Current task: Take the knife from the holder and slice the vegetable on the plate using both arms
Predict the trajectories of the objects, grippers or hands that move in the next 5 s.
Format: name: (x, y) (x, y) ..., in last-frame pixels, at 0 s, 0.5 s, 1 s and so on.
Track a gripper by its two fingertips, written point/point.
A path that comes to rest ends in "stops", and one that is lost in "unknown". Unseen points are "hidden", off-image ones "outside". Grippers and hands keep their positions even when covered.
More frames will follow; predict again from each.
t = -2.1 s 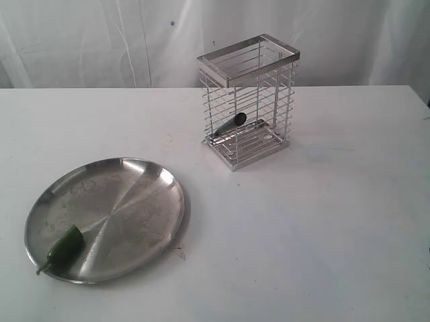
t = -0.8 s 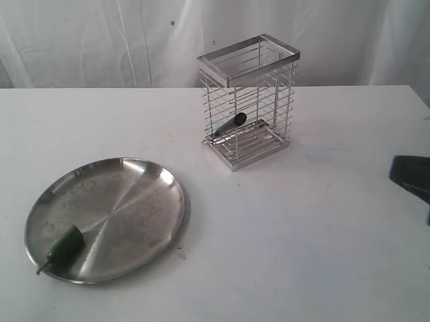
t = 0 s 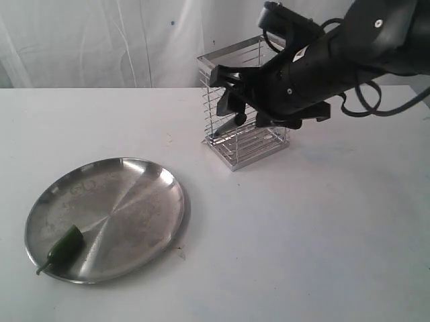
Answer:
black knife: (226, 127) (226, 127) (226, 127) (224, 128) (227, 124) (235, 113) (235, 105) (193, 123) (133, 161) (105, 204) (105, 222)
wire knife holder: (247, 102) (247, 102) (247, 102) (246, 102) (243, 102) (236, 101) (232, 101) stops
robot's right gripper: (218, 112)/(253, 123) (212, 116)/(245, 127) (220, 121)/(239, 126) (217, 126)/(242, 133) (224, 123)/(236, 125) (231, 79)/(243, 79) (258, 86)/(270, 83) (210, 80)/(226, 74) (123, 174)/(139, 162) (104, 206)/(119, 194) (101, 227)/(115, 215)

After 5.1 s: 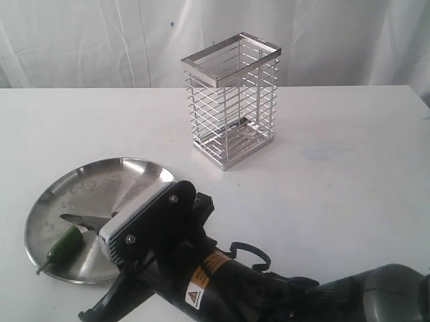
black knife: (105, 226) (97, 239) (90, 252) (83, 246) (87, 237) (88, 240) (89, 240) (92, 238) (93, 238) (93, 240) (94, 241)
robot's left gripper: outside outside outside outside outside outside (38, 198)/(42, 198) (40, 204)/(58, 204) (39, 199)/(58, 198) (55, 214)/(64, 212) (61, 208)/(64, 208)
robot's right gripper: (101, 233)/(115, 220) (99, 242)/(112, 229) (114, 282)/(125, 268) (115, 271)/(126, 258) (114, 265)/(124, 251) (115, 268)/(125, 255) (117, 271)/(127, 258) (124, 266)/(134, 253) (125, 271)/(135, 258) (126, 272)/(136, 259) (132, 278)/(141, 265)

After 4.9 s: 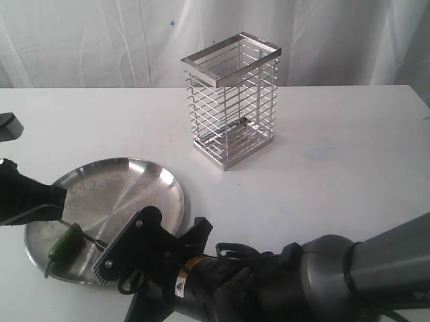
black knife: (94, 241) (91, 241) (90, 241) (91, 241) (93, 242) (94, 246) (96, 248) (98, 247) (94, 253) (87, 243) (80, 233)
green cucumber: (65, 245) (64, 245) (64, 245) (65, 245) (69, 246) (66, 248) (67, 247) (72, 246) (71, 255) (69, 256) (68, 258)
robot's left gripper: (62, 211)/(64, 210) (65, 217)/(68, 216) (74, 208)/(77, 207) (73, 212)/(76, 212) (85, 191)/(88, 192) (55, 216)/(58, 217) (58, 217)/(60, 218) (74, 214)/(77, 214) (77, 190)/(80, 191) (78, 196)/(80, 196) (78, 196)/(80, 196)
robot's right gripper: (131, 278)/(141, 265) (127, 276)/(137, 263) (127, 277)/(137, 264) (127, 277)/(137, 264) (132, 283)/(142, 270) (133, 287)/(142, 274) (133, 287)/(142, 274) (137, 289)/(146, 276) (146, 294)/(154, 281) (122, 279)/(131, 267) (123, 280)/(130, 268)

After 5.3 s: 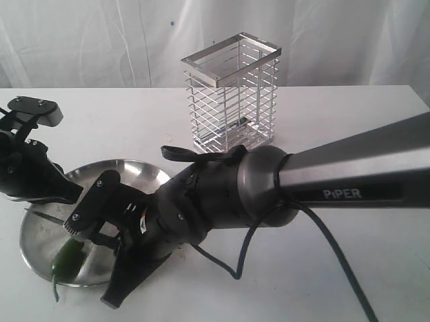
black knife: (75, 227) (83, 231) (83, 245) (85, 249) (86, 248) (89, 241) (91, 234) (82, 241) (75, 247) (75, 251) (78, 246)
robot's right gripper: (126, 262)/(134, 250) (133, 259)/(141, 247) (141, 284)/(149, 271) (143, 280)/(151, 266) (147, 283)/(155, 269) (153, 285)/(159, 272) (158, 269)/(164, 256) (152, 274)/(158, 260) (144, 279)/(150, 265) (148, 283)/(153, 269) (151, 273)/(157, 259)

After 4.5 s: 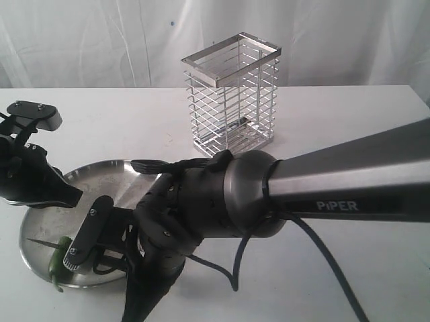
black knife: (75, 251) (78, 246) (81, 241) (92, 247) (91, 253) (82, 252) (79, 250) (79, 250) (79, 250) (81, 250) (86, 251)
robot's left gripper: (77, 199)/(79, 200) (77, 199)/(79, 199) (77, 199)/(79, 199) (77, 199)/(79, 199) (77, 212)/(80, 212) (78, 212)/(80, 212) (72, 221)/(74, 221) (49, 220)/(52, 219) (50, 229)/(52, 228) (54, 236)/(57, 236) (56, 218)/(59, 218)
robot's right gripper: (147, 284)/(153, 270) (152, 274)/(157, 260) (151, 274)/(157, 261) (160, 284)/(166, 270) (161, 291)/(168, 278) (151, 286)/(158, 273) (152, 284)/(158, 270) (151, 283)/(157, 270) (151, 283)/(157, 270) (152, 283)/(158, 270) (169, 287)/(174, 274)

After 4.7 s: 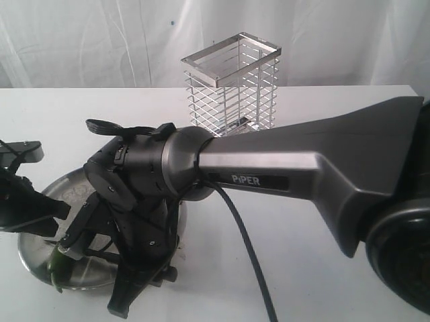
black knife: (83, 250) (88, 252) (94, 254) (105, 250) (111, 244) (113, 237) (105, 217) (100, 211) (95, 206) (97, 204) (98, 202)
green cucumber: (60, 263) (68, 263) (74, 264) (77, 264) (78, 263) (75, 262) (69, 262) (72, 254) (75, 247) (76, 244) (76, 241)
cucumber slice: hidden hidden hidden hidden (91, 233) (95, 226) hidden hidden (101, 222) stops
robot's left gripper: (57, 231)/(60, 231) (52, 247)/(66, 246) (65, 260)/(89, 260) (55, 269)/(81, 268) (56, 269)/(82, 267) (58, 256)/(83, 255) (55, 260)/(83, 259) (57, 265)/(86, 265) (70, 246)/(90, 246) (72, 238)/(93, 238) (63, 232)/(96, 234)
robot's right gripper: (155, 285)/(161, 272) (170, 288)/(176, 275) (174, 284)/(179, 271) (179, 281)/(184, 268) (196, 270)/(199, 256) (198, 262)/(202, 249) (185, 248)/(190, 235) (180, 245)/(185, 232) (176, 238)/(181, 225) (178, 229)/(183, 217) (177, 229)/(182, 216)

